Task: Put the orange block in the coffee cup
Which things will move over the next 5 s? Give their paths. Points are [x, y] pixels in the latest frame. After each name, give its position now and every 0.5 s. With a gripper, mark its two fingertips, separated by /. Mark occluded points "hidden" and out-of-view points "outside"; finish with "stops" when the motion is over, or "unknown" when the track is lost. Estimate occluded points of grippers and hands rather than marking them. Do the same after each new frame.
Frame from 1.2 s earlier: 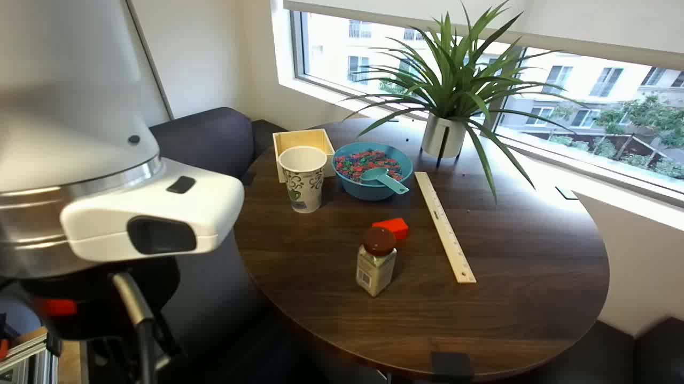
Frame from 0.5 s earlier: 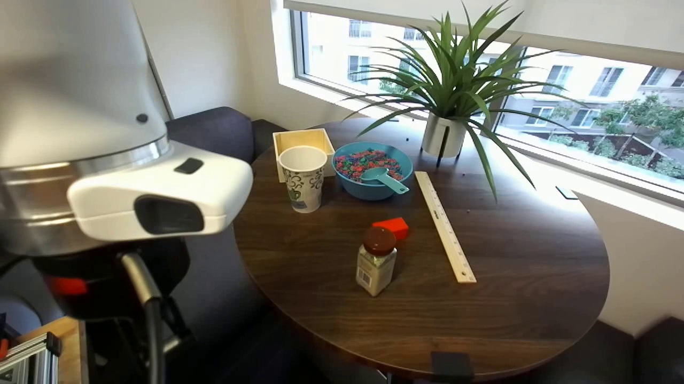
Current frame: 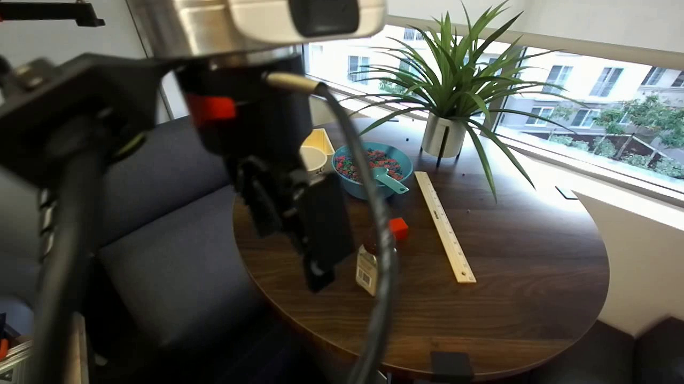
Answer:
orange block: [390, 230] [390, 230] [390, 230] [390, 230] [390, 230] [390, 230] [390, 231] [387, 228] [374, 216] [326, 175] [308, 136]
gripper: [322, 286]/[271, 237] [376, 163]/[321, 151] [383, 178]/[333, 161] [378, 203]/[343, 178] [399, 225]/[367, 198] [393, 237]/[365, 211] [388, 246]/[367, 219] [381, 244]/[371, 229] [370, 234]/[363, 223] [303, 196]/[295, 185] [319, 144]/[306, 138]

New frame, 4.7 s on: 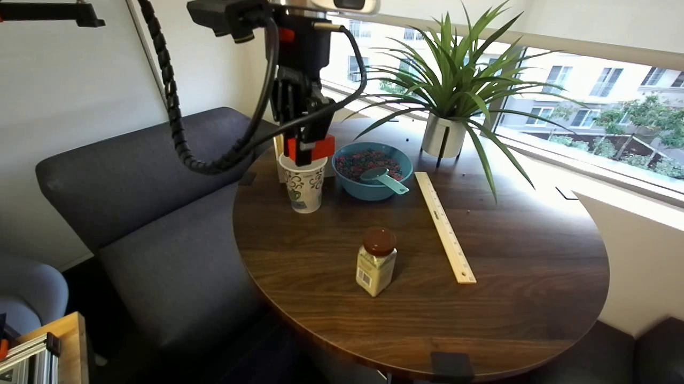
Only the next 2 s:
orange block: [311, 148] [305, 125] [286, 125] [288, 138] [299, 153]
gripper: [304, 167]/[293, 159] [317, 139]/[302, 134] [294, 140]/[277, 135] [295, 151]/[279, 146] [309, 151]/[283, 143]

